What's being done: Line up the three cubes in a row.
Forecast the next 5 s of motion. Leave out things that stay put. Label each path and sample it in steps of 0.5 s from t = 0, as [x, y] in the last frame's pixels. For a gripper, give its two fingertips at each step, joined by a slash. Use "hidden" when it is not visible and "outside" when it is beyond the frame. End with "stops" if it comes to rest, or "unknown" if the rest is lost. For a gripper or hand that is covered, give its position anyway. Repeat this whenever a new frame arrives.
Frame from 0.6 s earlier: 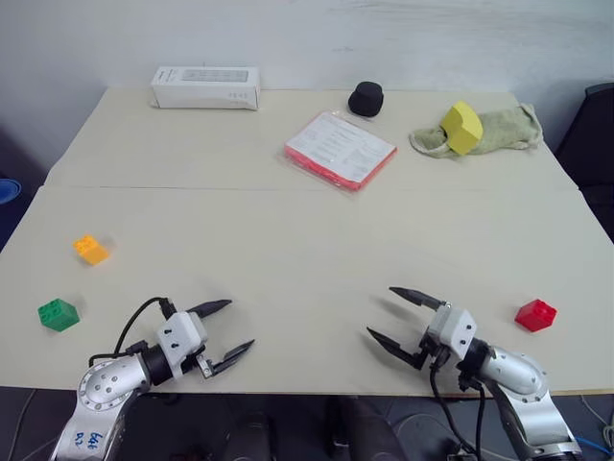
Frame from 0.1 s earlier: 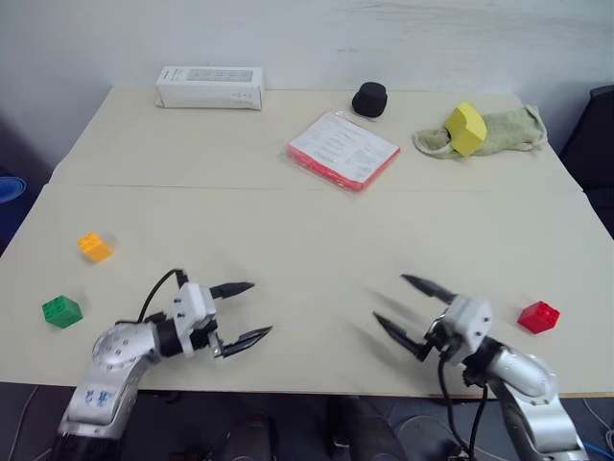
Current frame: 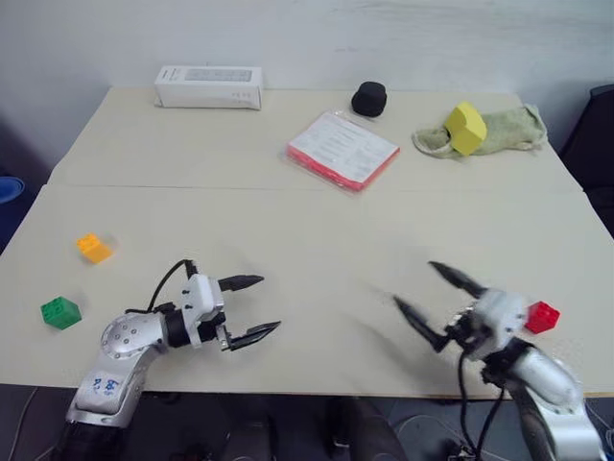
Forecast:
red toy brick: [536, 316] [536, 316] [536, 316] [516, 305] [433, 275] [374, 300] stops
green toy brick: [59, 314] [59, 314] [59, 314] [59, 314] [59, 314] [59, 314] [59, 314] [59, 314] [57, 315] [55, 315] [137, 306]
left gripper: [265, 278]/[282, 322] [288, 278]/[301, 324] [306, 280]/[316, 328] [304, 284]/[315, 332] [297, 281]/[311, 329] [275, 285]/[294, 329] [178, 318]/[211, 339] [59, 356]/[110, 346] [13, 345]/[64, 323] [30, 322]/[65, 306] [124, 304]/[146, 305]
right gripper: [428, 261]/[392, 296] [520, 290]/[473, 297] [586, 308]/[535, 297] [535, 286]/[504, 291] [434, 261]/[414, 278] [358, 291]/[362, 312] [373, 277]/[370, 309] [394, 260]/[382, 306] [392, 253]/[379, 305] [385, 258]/[372, 311] [402, 265]/[385, 316]

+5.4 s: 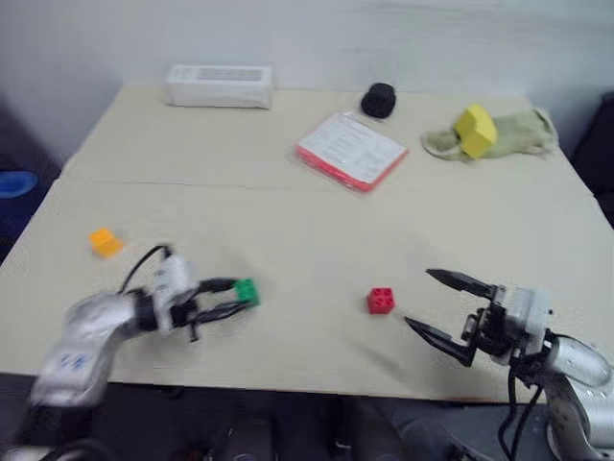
green toy brick: [247, 293] [319, 300] [319, 300] [314, 300] [321, 300] stops
orange toy brick: [106, 242] [96, 247] [96, 247] [89, 252] [100, 244] [103, 242] [98, 245] [139, 227] [220, 231] [260, 292] [258, 298]
left gripper: [240, 281]/[253, 303] [318, 285]/[319, 308] [317, 287]/[318, 313] [234, 293]/[248, 331] [83, 305]/[124, 303] [35, 274]/[82, 253] [77, 248]/[116, 233] [126, 229]/[149, 226] [213, 224]/[228, 240] [261, 279]/[263, 304] [249, 284]/[249, 313]
right gripper: [425, 270]/[404, 318] [449, 269]/[413, 310] [451, 295]/[422, 341] [442, 288]/[421, 338] [410, 271]/[393, 322] [397, 255]/[376, 303] [394, 255]/[367, 298] [412, 265]/[385, 310] [444, 276]/[414, 321] [456, 281]/[424, 325] [455, 285]/[428, 332]

